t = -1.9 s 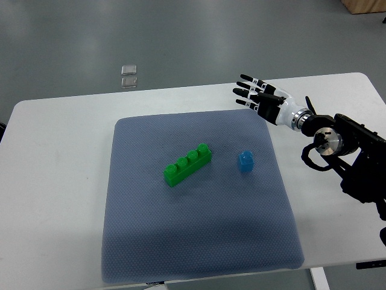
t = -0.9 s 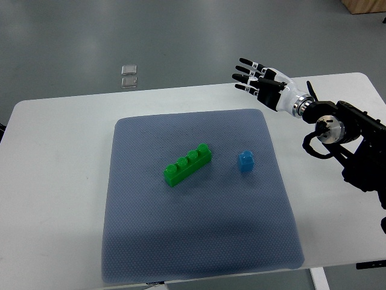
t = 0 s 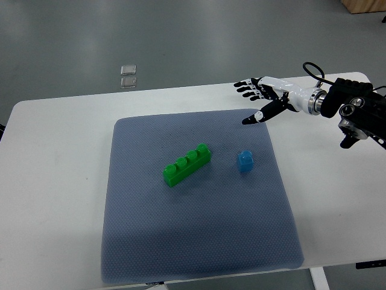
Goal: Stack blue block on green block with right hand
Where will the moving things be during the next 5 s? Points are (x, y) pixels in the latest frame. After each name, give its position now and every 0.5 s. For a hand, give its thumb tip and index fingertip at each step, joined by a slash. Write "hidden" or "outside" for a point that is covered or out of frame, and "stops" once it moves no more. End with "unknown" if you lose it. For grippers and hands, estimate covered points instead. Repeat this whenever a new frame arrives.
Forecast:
small blue block: (245, 161) (245, 161) (245, 161) (245, 161) (245, 161) (245, 161) (245, 161) (245, 161) (247, 162) (243, 149) (205, 136)
right robot hand: (242, 122)/(234, 85) (264, 162)/(241, 124) (251, 173)/(227, 135) (255, 170)/(232, 140) (256, 166)/(234, 142) (253, 167)/(231, 144) (252, 168)/(233, 151) (251, 166)/(235, 155) (250, 167)/(237, 158) (246, 154)/(232, 146) (210, 140)/(193, 134)

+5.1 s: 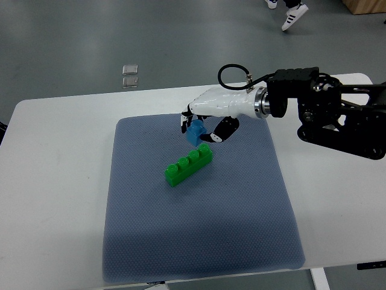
small blue block: (196, 133) (188, 141) (192, 147) (193, 147) (194, 149) stops
right robot hand: (201, 137)/(183, 132) (193, 146)/(176, 142) (197, 150)/(180, 147) (197, 151)/(181, 147) (198, 153)/(182, 149) (200, 157)/(183, 153) (200, 157)/(184, 153) (200, 157)/(184, 153) (200, 157)/(184, 152) (203, 159)/(178, 148) (199, 143)/(165, 110)

